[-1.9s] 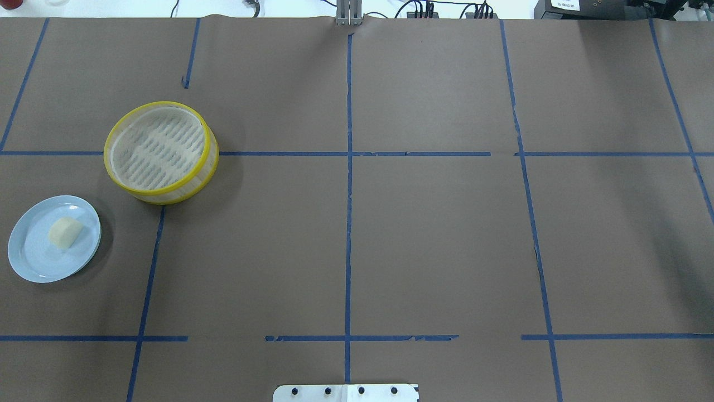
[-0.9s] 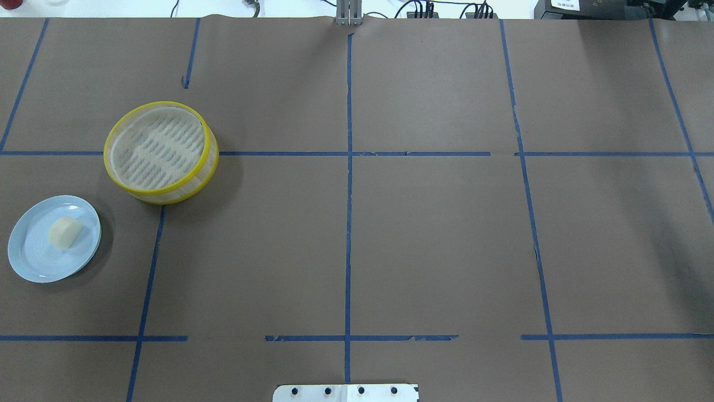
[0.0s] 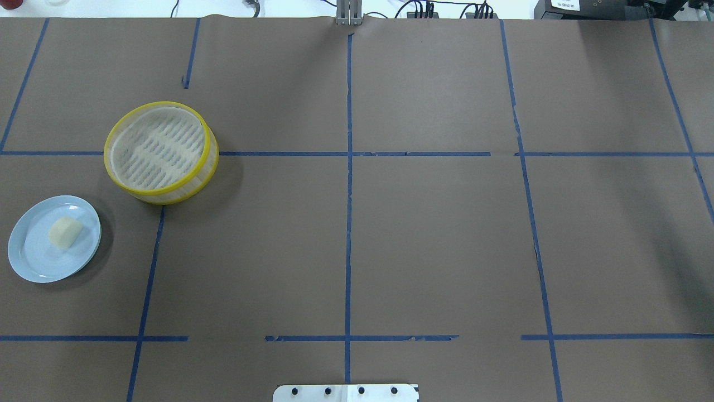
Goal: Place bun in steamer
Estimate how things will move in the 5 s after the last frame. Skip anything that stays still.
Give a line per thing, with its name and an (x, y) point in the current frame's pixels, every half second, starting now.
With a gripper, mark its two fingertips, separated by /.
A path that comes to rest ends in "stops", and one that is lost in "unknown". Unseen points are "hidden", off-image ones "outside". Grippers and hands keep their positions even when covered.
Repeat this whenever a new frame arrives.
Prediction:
white steamed bun: (65, 232) (65, 232) (65, 232) (65, 232) (65, 232) (65, 232) (65, 232) (65, 232) (66, 232) (66, 231) (73, 210)
robot's left gripper: outside (0, 216)/(46, 215) (25, 216)/(68, 215) (37, 225)/(79, 225) (39, 232)/(81, 233) (40, 232)/(79, 233) (52, 233)/(75, 233) (55, 233)/(72, 234) (57, 233)/(70, 233) (58, 230)/(70, 230) (41, 215)/(54, 216)

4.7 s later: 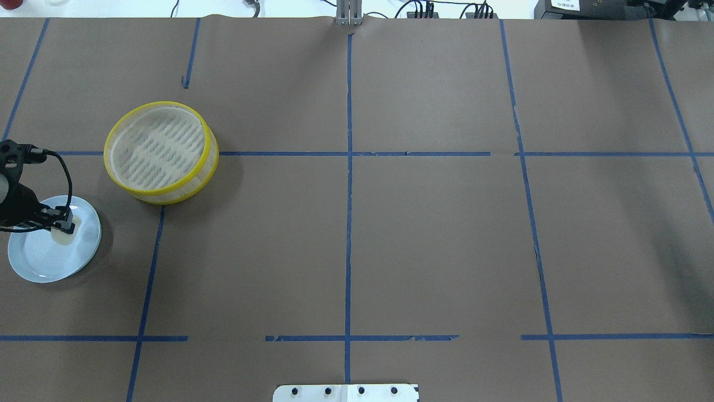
white steamed bun: (66, 230) (78, 192) (91, 155) (108, 133) (139, 147) (156, 156) (160, 157) stops
robot's left gripper: (57, 228)/(69, 228) (23, 185)/(37, 185) (44, 128)/(59, 128) (107, 133)/(121, 134) (137, 148)/(149, 148) (148, 155)/(159, 156) (157, 162)/(168, 162) (143, 155)/(176, 156) (133, 145)/(177, 145) (74, 104)/(126, 103) outside

